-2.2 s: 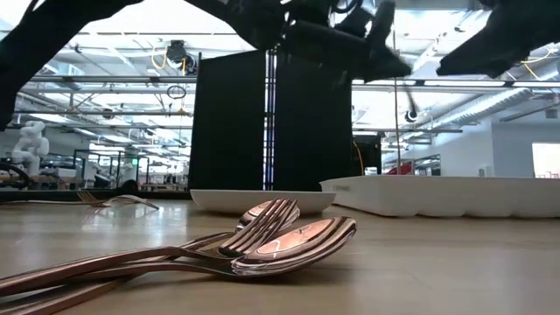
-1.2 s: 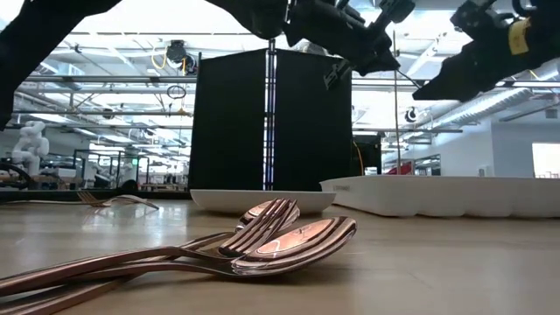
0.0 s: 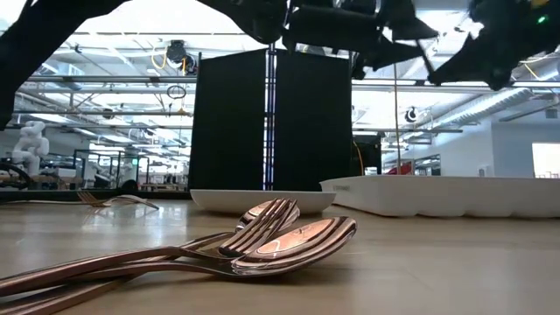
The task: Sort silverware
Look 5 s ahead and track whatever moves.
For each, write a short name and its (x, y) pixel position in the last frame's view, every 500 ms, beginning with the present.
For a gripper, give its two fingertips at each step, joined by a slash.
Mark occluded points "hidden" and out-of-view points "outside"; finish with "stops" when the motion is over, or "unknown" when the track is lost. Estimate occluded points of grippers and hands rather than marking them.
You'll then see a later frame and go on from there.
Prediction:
copper knife: (425, 60) (440, 26) (441, 19) (439, 18) (427, 56) (412, 136) (431, 172) (428, 171) hidden hidden hidden
robot's left gripper: (422, 50)/(435, 33) (427, 16)/outside (439, 4)/outside outside (408, 67)/(408, 67) (419, 139)/(419, 139) (430, 174)/(430, 173) (425, 179)/(432, 167) (428, 179)/(435, 166) (359, 124)/(368, 116) (256, 132)/(263, 132)
robot's right gripper: (429, 81)/(429, 81) (442, 54)/(442, 54) (439, 41)/(439, 41) (434, 37)/(434, 37) (441, 65)/(442, 68) (445, 69)/(445, 77) (448, 71)/(447, 80) (448, 72)/(448, 81) (449, 72)/(448, 81) (449, 66)/(447, 76) (449, 66)/(446, 75)

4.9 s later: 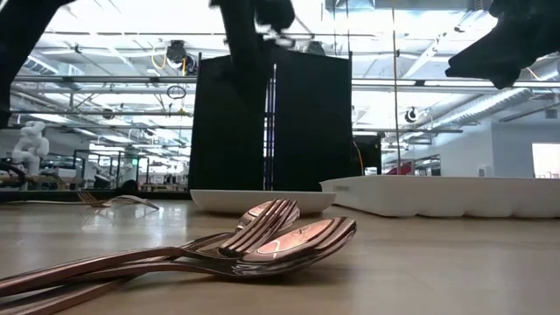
copper knife: hidden hidden hidden hidden (285, 136) (362, 110) (431, 126) hidden hidden hidden hidden
robot's left gripper: (254, 114)/(261, 113) (236, 187)/(242, 189) (243, 195)/(250, 197) (241, 206)/(245, 206) (257, 154)/(257, 154) (376, 89)/(376, 88) (434, 130)/(434, 130) (435, 163)/(436, 162) (430, 169)/(436, 159) (424, 128)/(432, 117) (258, 123)/(265, 121)

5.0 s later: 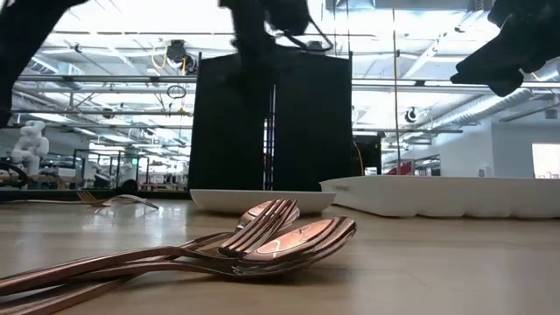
copper spoon: (175, 255) (175, 255) (175, 255) (175, 255) (175, 255) (175, 255) (189, 242) (226, 210) (213, 217) (201, 223) (207, 223)
copper spoon: (219, 261) (219, 261) (219, 261) (219, 261) (219, 261) (219, 261) (249, 259) (326, 254) (318, 250) (310, 246) (310, 246)
copper fork: (166, 250) (166, 250) (166, 250) (166, 250) (166, 250) (166, 250) (158, 237) (136, 204) (130, 214) (124, 224) (126, 223)
robot's left gripper: (258, 123)/(265, 121) (139, 128)/(141, 123) (202, 125)/(214, 102) (213, 182)/(236, 163) (220, 194)/(241, 180) (244, 193)/(263, 180) (258, 234)/(274, 229) (249, 230)/(256, 230) (253, 171)/(262, 170) (232, 216)/(246, 217) (246, 198)/(260, 198)
robot's right gripper: (456, 72)/(451, 82) (456, 79)/(451, 88) (455, 81)/(451, 91) (453, 85)/(451, 97) (451, 96)/(449, 107) (450, 96)/(448, 106) (449, 95)/(447, 105) (449, 96)/(447, 106) (450, 97)/(448, 107) (453, 100)/(450, 110) (453, 101)/(451, 110)

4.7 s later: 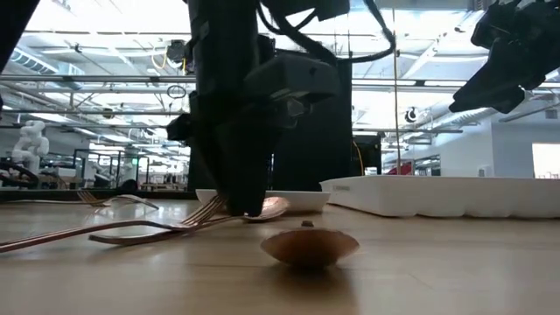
copper spoon: (202, 223) (210, 223) (210, 224) (332, 152) (393, 137) (411, 159) (418, 176) hidden hidden hidden hidden
robot's left gripper: (238, 217)/(253, 218) (247, 200)/(261, 200) (237, 243)/(241, 244) (348, 148)/(349, 148) (411, 127)/(411, 127) (432, 152)/(432, 152) (432, 172)/(436, 168) (434, 161)/(443, 151) (342, 99)/(354, 91) (348, 145)/(324, 150) (317, 196)/(284, 200)
robot's right gripper: (454, 101)/(451, 110) (454, 101)/(451, 110) (454, 103)/(451, 112) (456, 106)/(453, 115) (450, 87)/(448, 98) (452, 73)/(448, 84) (452, 75)/(449, 86) (455, 74)/(451, 86) (468, 78)/(460, 91) stops

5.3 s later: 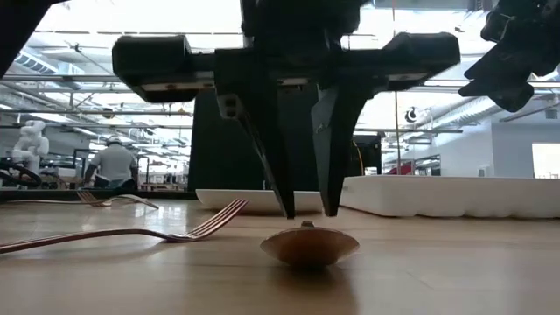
copper spoon: (310, 246) (310, 246) (409, 165) (454, 114) (427, 119) (433, 159) hidden hidden hidden hidden hidden
robot's left gripper: (319, 208)/(286, 212) (311, 249)/(275, 251) (329, 234)/(328, 234) (433, 117)/(433, 117) (425, 113)/(425, 113) (438, 160)/(438, 160) (432, 176)/(441, 166) (431, 134)/(443, 123) (442, 110)/(459, 103) (376, 78)/(384, 80) outside
robot's right gripper: (465, 80)/(460, 95) (465, 80)/(460, 95) (465, 80)/(460, 95) (460, 80)/(456, 93) (455, 71)/(451, 82) (452, 61)/(449, 72) (452, 61)/(449, 72) (459, 46)/(453, 60) outside/(538, 35) outside outside

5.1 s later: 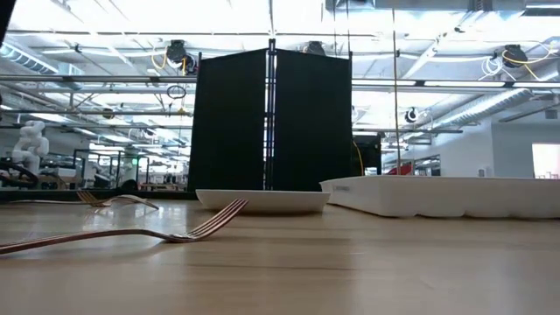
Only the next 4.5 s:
copper spoon: hidden hidden hidden hidden hidden (511, 77) (477, 101) (437, 131) (438, 147) (439, 163)
robot's left gripper: outside (369, 35)/(377, 28) (370, 37)/(378, 30) (370, 39)/(378, 32) (371, 38)/(379, 29) (365, 48)/(375, 36) (350, 37)/(359, 23) (310, 23)/(315, 13) (296, 39)/(300, 32) (297, 41)/(301, 36)
robot's right gripper: outside outside outside outside outside (488, 27)/(488, 27) (468, 99)/(468, 99) (432, 142)/(432, 142) (446, 147)/(446, 147) (450, 175)/(450, 175)

